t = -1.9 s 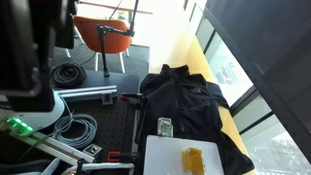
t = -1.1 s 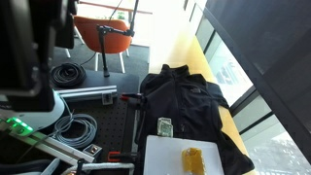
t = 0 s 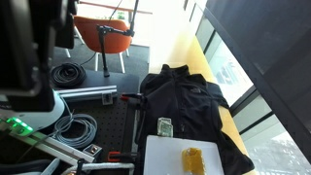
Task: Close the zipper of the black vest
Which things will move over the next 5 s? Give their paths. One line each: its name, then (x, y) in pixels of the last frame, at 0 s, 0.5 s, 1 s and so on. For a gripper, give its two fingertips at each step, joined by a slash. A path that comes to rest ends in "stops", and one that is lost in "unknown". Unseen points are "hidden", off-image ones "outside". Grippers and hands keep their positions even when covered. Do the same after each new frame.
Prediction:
gripper: (33, 105)/(62, 48) (33, 105)/(62, 48) (33, 105)/(62, 48) (33, 105)/(62, 48) (33, 105)/(62, 48) (44, 107)/(67, 52) (150, 120)/(135, 79) (190, 116)/(172, 91) (196, 116)/(183, 96) (194, 122)/(183, 103) (193, 125)/(184, 107)

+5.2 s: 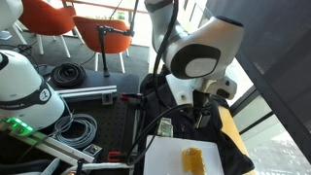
black zipper pull: (183, 128) (183, 128) (183, 128) (183, 128) (183, 128) (183, 128) (183, 129) (183, 129) (182, 127) (180, 119) (178, 109)
gripper: (194, 126)/(185, 108) (191, 127)/(184, 109) (189, 129)/(183, 111) (190, 131)/(183, 114) (189, 132)/(182, 115) (188, 132)/(182, 115) (186, 130)/(183, 120) (184, 126)/(184, 125) (185, 123)/(185, 122) (180, 114)/(180, 113) (177, 104)/(177, 103)

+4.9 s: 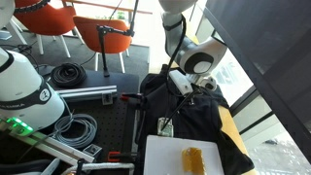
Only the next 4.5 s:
black zipper pull: (178, 111) (177, 101) (175, 92) (174, 83) (174, 76) (173, 71) stops
gripper: (178, 107)/(178, 106) (177, 97)/(176, 96) (176, 87)/(175, 87) (175, 82)/(174, 82) (174, 77)/(173, 77) (174, 72)/(173, 71) (173, 68)/(172, 68) (172, 68)/(172, 68) (175, 66)/(170, 64) (185, 71)/(175, 64)

